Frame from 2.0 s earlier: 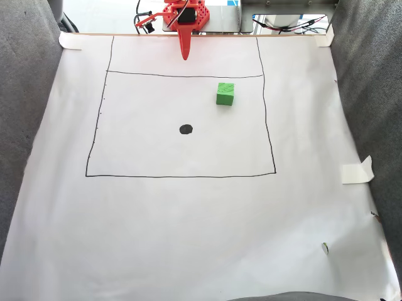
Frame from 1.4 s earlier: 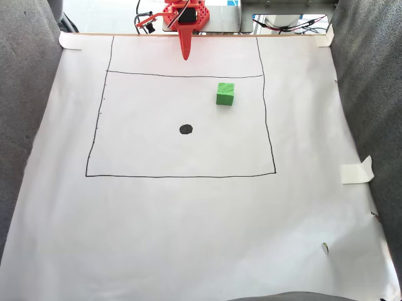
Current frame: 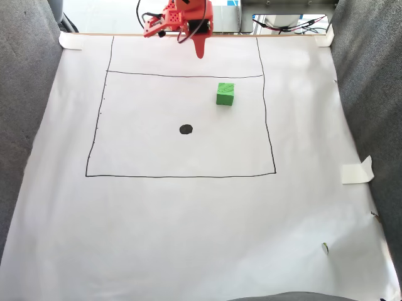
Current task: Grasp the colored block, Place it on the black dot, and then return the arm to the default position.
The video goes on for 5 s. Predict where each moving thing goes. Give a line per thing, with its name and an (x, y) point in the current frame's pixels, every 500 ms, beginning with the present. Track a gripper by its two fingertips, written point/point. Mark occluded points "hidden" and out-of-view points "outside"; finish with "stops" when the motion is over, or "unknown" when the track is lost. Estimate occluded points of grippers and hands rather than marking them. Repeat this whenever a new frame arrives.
green block: (225, 94) (225, 94) (225, 94) (225, 94) (225, 94) (225, 94) (225, 94) (225, 93) (220, 90) (202, 82) (192, 96)
gripper: (201, 58)/(201, 58) (218, 63)/(218, 64) (220, 74)/(220, 74) (222, 79)/(222, 84) (223, 73)/(224, 92) (220, 71)/(221, 96) (221, 76)/(222, 100) (223, 82)/(223, 97) (221, 84)/(221, 91) (207, 80)/(204, 86) (195, 98)/(191, 104)

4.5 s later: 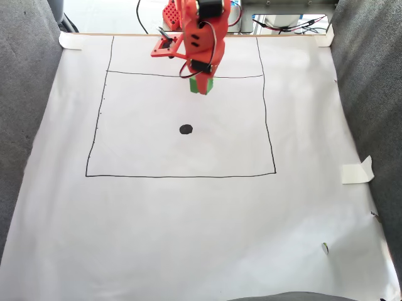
green block: (202, 82) (192, 96) (183, 110) (181, 119) (186, 120) (182, 122) (181, 123) (183, 122) stops
gripper: (207, 80)/(204, 86) (195, 98)/(191, 104) (184, 115)/(180, 120) (191, 121)/(188, 127) (193, 123)/(190, 129) (188, 127)/(184, 132) (187, 127)/(183, 133) (190, 125)/(186, 131) (192, 124)/(188, 130) (192, 122)/(188, 129) (189, 118)/(179, 134)

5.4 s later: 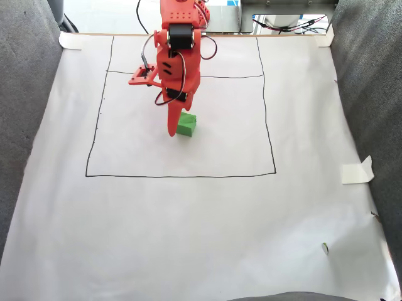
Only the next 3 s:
gripper: (187, 113)/(174, 134) (205, 80)/(198, 104) (202, 40)/(201, 42) (181, 26)/(181, 26) (173, 42)/(173, 42) (183, 61)/(183, 61) (187, 60)/(187, 60)

